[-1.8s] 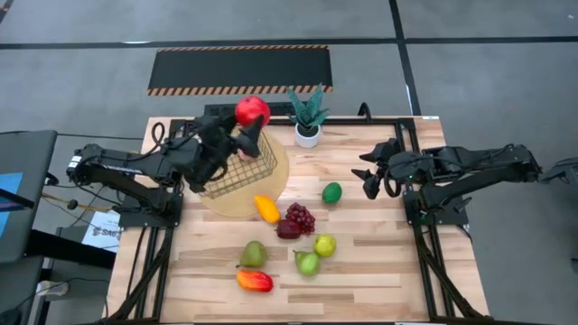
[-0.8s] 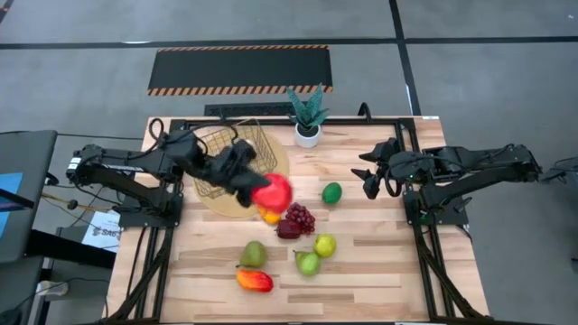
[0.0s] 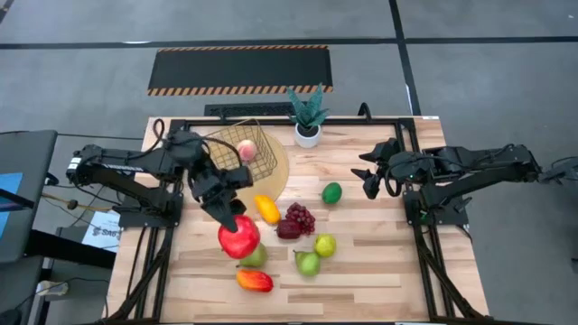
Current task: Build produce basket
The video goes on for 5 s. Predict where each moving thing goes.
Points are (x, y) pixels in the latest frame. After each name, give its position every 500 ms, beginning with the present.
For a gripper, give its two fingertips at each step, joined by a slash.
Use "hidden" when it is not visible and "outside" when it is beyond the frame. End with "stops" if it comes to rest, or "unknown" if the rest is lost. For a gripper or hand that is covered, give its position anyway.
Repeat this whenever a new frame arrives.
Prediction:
red pomegranate: (238, 237) (239, 227) (240, 161) (235, 143) (249, 155) (255, 163) (249, 160) (240, 158) (233, 156) stops
robot's left gripper: (246, 239)/(237, 232) (237, 222)/(246, 226) (216, 146)/(234, 155) (230, 142)/(247, 154) (242, 146)/(255, 160) (249, 155)/(259, 171) (246, 151)/(257, 165) (227, 152)/(245, 158) (217, 155)/(236, 155) (220, 156)/(238, 155) (223, 157)/(241, 156)

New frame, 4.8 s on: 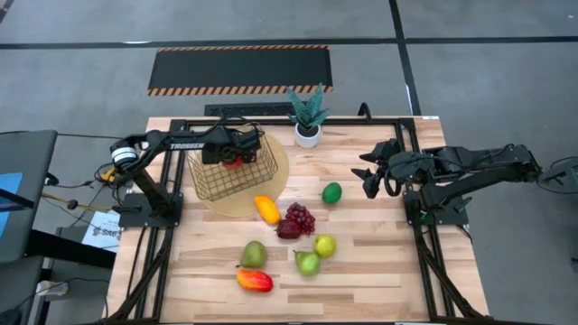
olive-green pear: (253, 255) (253, 255) (253, 255) (253, 255) (253, 255) (253, 255) (253, 255) (253, 255) (255, 257) (260, 256) (265, 250)
robot's left gripper: (222, 157)/(240, 157) (223, 157)/(241, 156) (222, 157)/(243, 156) (226, 155)/(247, 154) (225, 149)/(247, 152) (236, 155)/(253, 173) (242, 215)/(249, 241) (244, 244)/(251, 269) (247, 242)/(255, 266) (255, 244)/(261, 268) (258, 239)/(264, 260)

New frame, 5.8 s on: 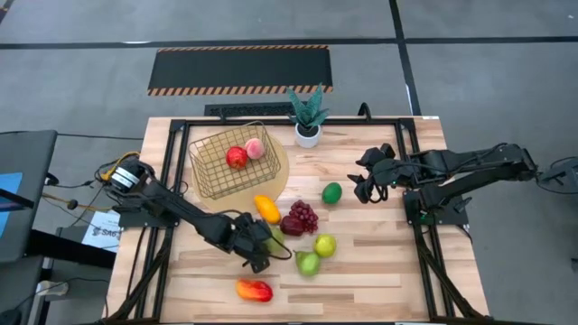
olive-green pear: (272, 238) (273, 243) (274, 249) (272, 244) (271, 242) (271, 242) (271, 242) (271, 242) (273, 232) (266, 216) (238, 197)
robot's left gripper: (263, 236)/(269, 251) (261, 224)/(269, 238) (250, 216)/(259, 229) (262, 223)/(268, 245) (264, 221)/(266, 245) (270, 223)/(270, 247) (275, 229)/(275, 253) (272, 231)/(273, 251) (272, 230)/(277, 247) (271, 214)/(278, 224) (252, 193)/(236, 201)

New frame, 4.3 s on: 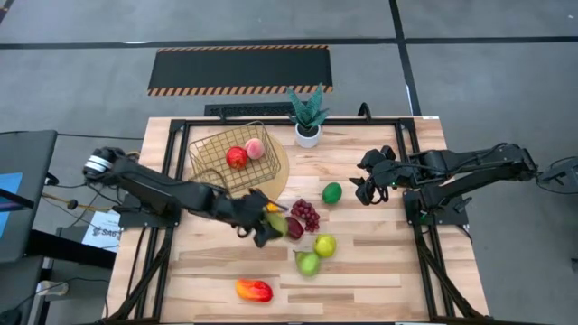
olive-green pear: (275, 223) (249, 203) (212, 198) (207, 212) (237, 214) (244, 181) (237, 158) (238, 164) (226, 168) (216, 163) (235, 157)
robot's left gripper: (272, 220)/(281, 233) (263, 200)/(257, 206) (228, 185)/(198, 199) (232, 218)/(203, 236) (251, 216)/(236, 239) (246, 162)/(253, 172) (244, 161)/(242, 146) (248, 169)/(248, 157) (211, 166)/(227, 171) (211, 155)/(222, 171) (240, 148)/(244, 166)

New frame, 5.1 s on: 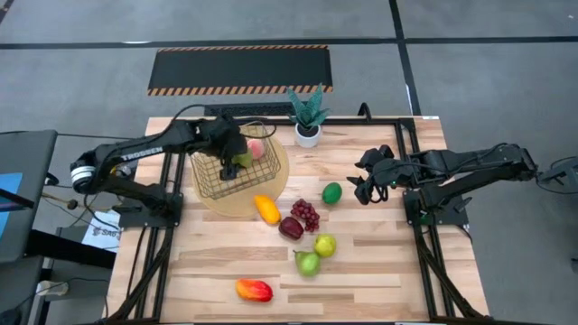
olive-green pear: (239, 156) (241, 159) (243, 161) (247, 164) (251, 166) (251, 167) (255, 167) stops
robot's left gripper: (243, 147)/(243, 166) (249, 153)/(238, 169) (252, 158)/(238, 171) (258, 162)/(243, 172) (262, 163)/(246, 173) (261, 164)/(245, 173) (263, 166)/(247, 174) (265, 168)/(249, 176) (264, 168)/(249, 176) (269, 163)/(255, 173) (271, 161)/(254, 174)
robot's right gripper: (346, 178)/(355, 165) (346, 172)/(356, 161) (347, 165)/(358, 154) (347, 163)/(358, 153) stops

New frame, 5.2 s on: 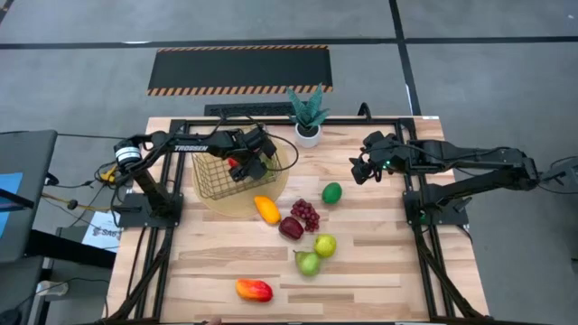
dark red apple: (291, 228) (291, 228) (291, 228) (291, 228) (291, 228) (291, 228) (291, 228) (291, 228) (283, 201) (275, 174) (266, 147)
robot's left gripper: (270, 159)/(254, 173) (257, 147)/(243, 164) (246, 125)/(251, 150) (271, 179)/(271, 203) (293, 204)/(285, 228) (295, 216)/(286, 238) (294, 218)/(286, 238) (292, 219)/(286, 235) (291, 209)/(287, 225) (287, 167)/(288, 184) (275, 149)/(265, 163)
robot's right gripper: (348, 159)/(360, 150) (348, 159)/(360, 149) (348, 159)/(360, 150) (349, 165)/(360, 155) (349, 171)/(359, 160) stops

